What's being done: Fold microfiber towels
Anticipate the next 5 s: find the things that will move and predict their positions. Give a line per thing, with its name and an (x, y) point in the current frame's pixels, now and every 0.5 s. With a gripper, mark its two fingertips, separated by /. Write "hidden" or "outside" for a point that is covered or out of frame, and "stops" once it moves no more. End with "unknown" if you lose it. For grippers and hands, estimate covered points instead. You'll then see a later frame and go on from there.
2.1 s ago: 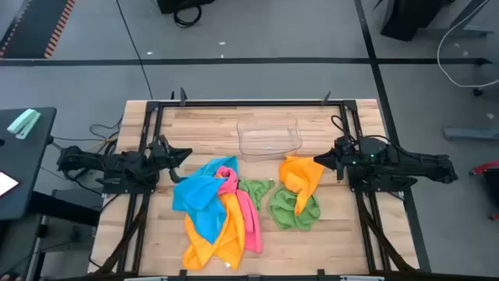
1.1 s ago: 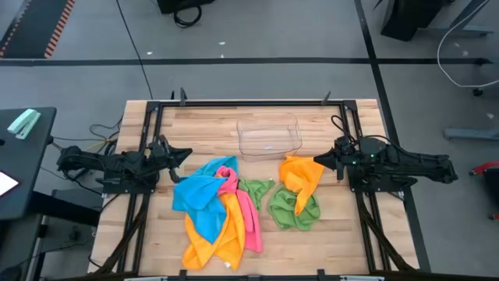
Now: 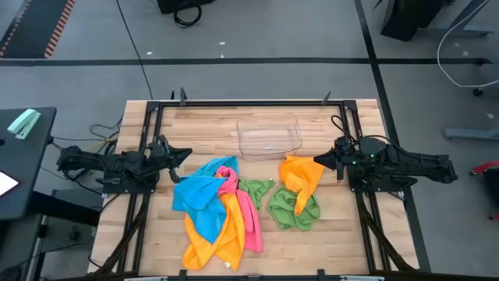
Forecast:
robot's left gripper: (192, 150)/(193, 151) (193, 150)/(193, 151) (192, 150)/(193, 150) (190, 150)/(190, 151) (188, 154)/(188, 155) (190, 150)/(190, 151) (199, 159)/(199, 162) (206, 175)/(206, 182) (209, 180)/(209, 187) stops
robot's right gripper: (313, 159)/(313, 158) (313, 159)/(313, 158) (314, 144)/(315, 143) (317, 135)/(317, 133) (307, 134)/(308, 132) (293, 154)/(293, 152) (280, 166)/(279, 164) (260, 179)/(260, 177) (254, 189)/(254, 183) (264, 189)/(265, 180) (283, 189)/(283, 180)

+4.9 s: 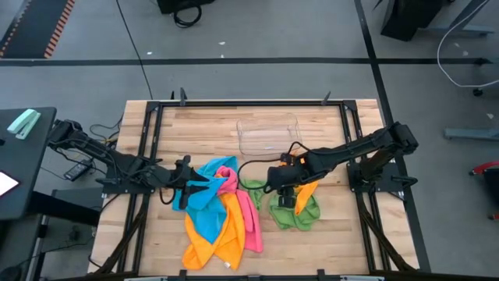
robot's left gripper: (210, 181)/(210, 188) (210, 180)/(210, 187) (210, 180)/(210, 187) (213, 165)/(214, 172) (219, 182)/(219, 189) (211, 191)/(211, 200) (198, 201)/(199, 209) (193, 204)/(193, 211) (181, 207)/(182, 213) stops
robot's right gripper: (277, 189)/(278, 181) (286, 187)/(287, 178) (284, 186)/(286, 177) (298, 194)/(300, 186) (272, 205)/(272, 196) (261, 201)/(261, 192) (242, 202)/(241, 193) (228, 209)/(226, 200) (214, 200)/(212, 191) (214, 198)/(210, 190) (211, 189)/(210, 187)

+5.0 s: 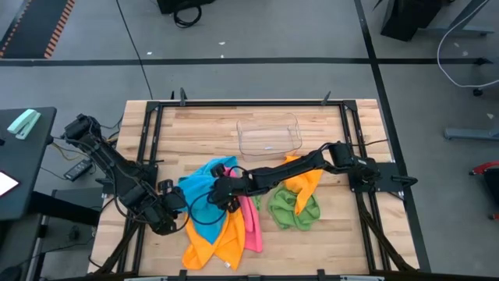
blue microfiber towel: (201, 203) (204, 201) (220, 185) (238, 164) (251, 159) (256, 162) (253, 164) (249, 166) (249, 173) (249, 181) (245, 180)
robot's left gripper: (181, 207)/(181, 213) (181, 207)/(181, 213) (181, 206)/(182, 212) (197, 198)/(198, 204) (218, 180)/(220, 186) (226, 167)/(231, 179) (228, 160)/(234, 171) (231, 159)/(237, 169) (230, 171)/(234, 179) (229, 188)/(230, 195) (221, 181)/(221, 182)
robot's right gripper: (211, 189)/(210, 187) (209, 171)/(209, 171) (215, 147)/(215, 146) (240, 130)/(240, 130) (255, 127)/(255, 127) (259, 130)/(259, 130) (253, 137)/(253, 136) (252, 136)/(252, 135) (258, 134)/(258, 134) (257, 150)/(257, 150) (256, 150)/(256, 150)

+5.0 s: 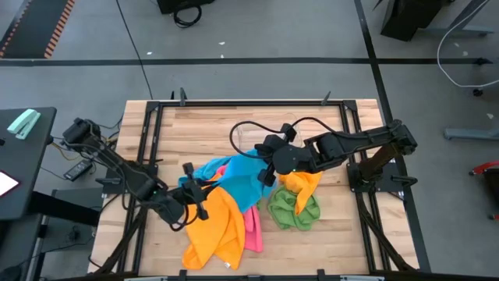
blue microfiber towel: (245, 180) (238, 183) (233, 188) (235, 187) (234, 187) (234, 187) (234, 187) (235, 185) (238, 180) (237, 184) (234, 209)
robot's left gripper: (221, 181)/(221, 182) (211, 184)/(211, 184) (206, 186)/(206, 186) (206, 191)/(206, 192) (205, 192)/(205, 193) (205, 192)/(206, 193) (205, 192)/(206, 193) (206, 186)/(207, 188) (208, 176)/(208, 177) (202, 179)/(202, 179) (183, 215)/(183, 216)
robot's right gripper: (256, 150)/(256, 150) (260, 162)/(260, 160) (261, 174)/(261, 172) (265, 184)/(263, 175) (255, 188)/(252, 179) (253, 186)/(251, 178) (253, 178)/(253, 176) (249, 171)/(249, 171) (250, 156)/(250, 155) (265, 165)/(265, 165) (277, 205)/(277, 204)

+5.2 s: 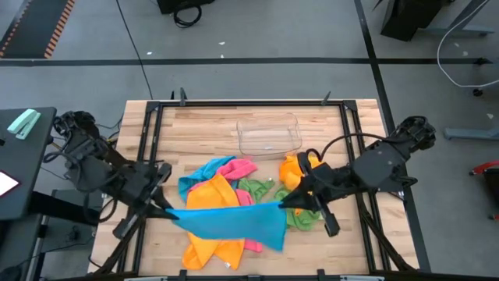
blue microfiber towel: (234, 223) (226, 201) (232, 183) (230, 184) (229, 193) (229, 197) stops
robot's left gripper: (182, 218)/(181, 219) (194, 168)/(195, 169) (196, 144)/(197, 145) (199, 152)/(199, 153) (202, 182)/(202, 183) (202, 194)/(202, 195) (202, 204)/(202, 204) (196, 204)/(196, 205) (190, 189)/(190, 190) (193, 196)/(192, 197) (190, 196)/(190, 197)
robot's right gripper: (279, 206)/(278, 205) (265, 158)/(265, 158) (266, 136)/(266, 135) (264, 145)/(264, 144) (265, 176)/(265, 175) (264, 190)/(264, 190) (263, 205)/(263, 204) (261, 210)/(261, 209) (257, 203)/(257, 203) (259, 205)/(259, 204) (261, 215)/(261, 214)

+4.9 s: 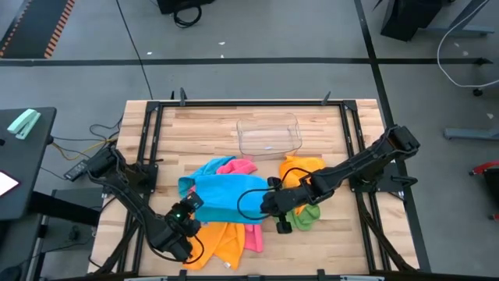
robot's left gripper: (192, 199)/(191, 200) (188, 194)/(187, 195) (187, 204)/(183, 210) (192, 185)/(192, 191) (196, 184)/(194, 188) (196, 185)/(195, 189) (197, 181)/(193, 186) (197, 180)/(193, 184) (198, 182)/(196, 184) (194, 180)/(194, 180) (190, 172)/(190, 173)
robot's right gripper: (262, 214)/(261, 213) (260, 216)/(260, 215) (260, 219)/(260, 218) (260, 213)/(260, 212) (259, 208)/(259, 208) (258, 207)/(258, 206) (257, 207)/(257, 206) (257, 207)/(256, 207) (257, 207)/(256, 207) (257, 207)/(257, 206) (254, 200)/(254, 199)

